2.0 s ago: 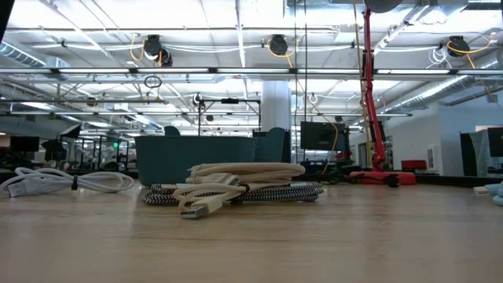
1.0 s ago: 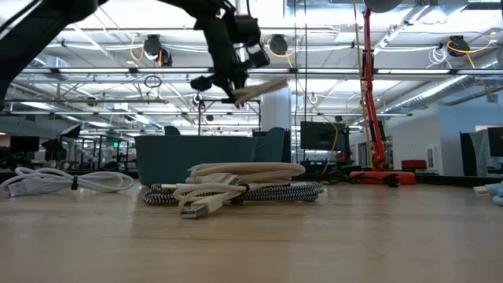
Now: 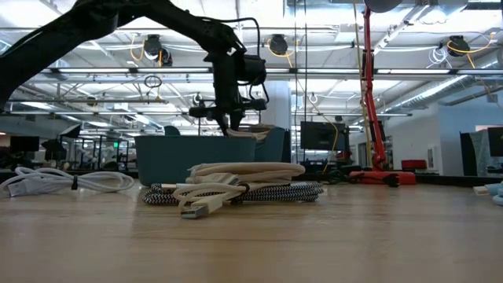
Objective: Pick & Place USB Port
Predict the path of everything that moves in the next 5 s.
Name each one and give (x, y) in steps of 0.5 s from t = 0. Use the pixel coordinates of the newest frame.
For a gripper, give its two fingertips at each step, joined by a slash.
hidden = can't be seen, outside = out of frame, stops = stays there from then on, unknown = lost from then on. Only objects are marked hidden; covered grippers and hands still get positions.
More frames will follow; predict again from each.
white USB cable: (67, 182) (67, 182) (67, 182) (67, 182) (67, 182) (67, 182) (67, 182) (67, 182) (67, 182) (87, 156) (112, 123)
robot's left gripper: (232, 144)/(234, 144) (235, 155)/(236, 155) (233, 155)/(236, 155) (224, 154)/(236, 155) (224, 120)/(239, 119) (234, 15)/outside (161, 27)/(177, 18) (77, 122)/(85, 131) (75, 166)/(85, 171) (58, 187)/(66, 192) (108, 137)/(110, 136)

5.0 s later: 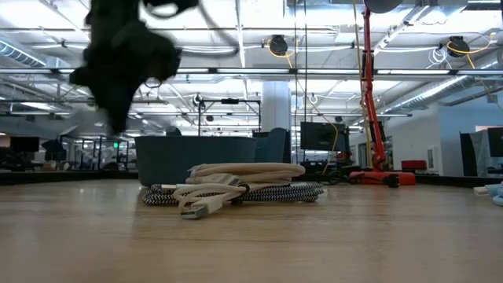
white USB cable: (112, 123) (193, 101) (189, 138) hidden hidden hidden hidden hidden hidden hidden hidden
light blue coiled cable: (495, 193) (495, 193) (495, 193) (495, 193) (495, 193) (495, 193) (495, 193) (481, 151) (462, 97) (444, 44) (355, 23)
robot's left gripper: (108, 137)/(110, 136) (188, 107)/(188, 107) (186, 144)/(185, 143) (185, 153)/(182, 154) (218, 105)/(220, 103) (296, 13)/outside (252, 8)/outside outside outside outside outside
robot's right gripper: outside outside outside outside outside outside (473, 56)/(479, 74) outside outside (458, 104)/(462, 107) outside

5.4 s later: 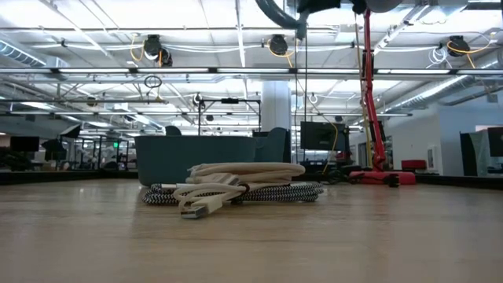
light blue coiled cable: (284, 6) (284, 9) (285, 9) (287, 7) (283, 6) (252, 9) (233, 90) (219, 132) hidden hidden hidden
robot's left gripper: outside outside outside outside outside (228, 15)/(230, 14) (217, 94)/(219, 93) (201, 134)/(203, 133) (179, 144)/(181, 144) (184, 151)/(189, 153) (202, 125)/(208, 125)
robot's right gripper: (297, 14)/(300, 15) (298, 15)/(300, 16) (299, 12)/(301, 13) (304, 4)/(306, 4) outside outside outside outside stops

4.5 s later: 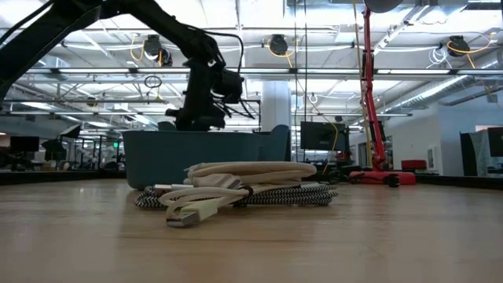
robot's left gripper: (184, 151)/(189, 153) (202, 125)/(208, 125) (220, 58)/(220, 57) (211, 122)/(211, 122) (194, 160)/(194, 160) (200, 161)/(200, 161) (202, 161)/(202, 161) (213, 167)/(213, 167) (224, 169)/(224, 169) (228, 167)/(228, 167) (231, 155)/(231, 155)

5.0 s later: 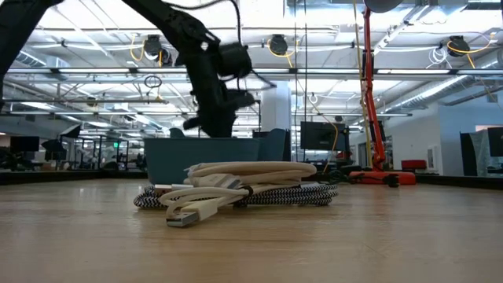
thick beige coiled cable: (251, 176) (251, 176) (251, 176) (251, 176) (251, 176) (228, 167) (229, 108) (245, 50) (233, 93) (223, 119) (217, 135)
cream USB cable: (222, 201) (222, 201) (222, 201) (222, 201) (222, 201) (182, 202) (132, 203) (93, 203) stops
black-and-white braided cable: (236, 196) (236, 196) (236, 196) (236, 196) (236, 196) (190, 196) (152, 196) (135, 197) stops
robot's left gripper: (231, 155)/(231, 155) (236, 52)/(238, 49) (199, 33)/(207, 15) (202, 120)/(217, 114) (216, 157)/(234, 153) (204, 186)/(224, 186) (214, 160)/(217, 159) (236, 67)/(239, 66) (213, 118)/(215, 117) (205, 146)/(207, 145) (196, 147)/(198, 147)
robot's right gripper: outside outside outside (349, 18)/(354, 27) (357, 36)/(361, 48) (353, 28)/(356, 41) (349, 23)/(352, 37) (342, 12)/(345, 28) outside/(339, 12) outside/(342, 6) outside/(341, 11)

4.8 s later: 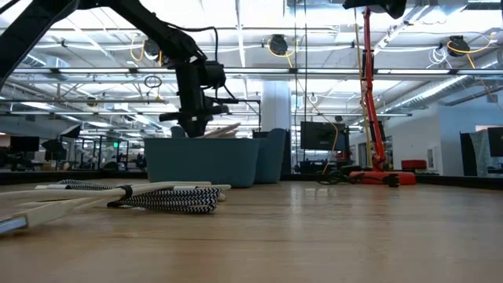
robot's left gripper: (200, 146)/(202, 146) (190, 147)/(193, 147) (188, 146)/(198, 146) (211, 137)/(211, 137) (213, 137)/(213, 137) (213, 140)/(213, 140) (212, 158)/(212, 158) (217, 139)/(217, 139) (191, 129)/(191, 129) (189, 131)/(189, 131) (199, 145)/(199, 145)

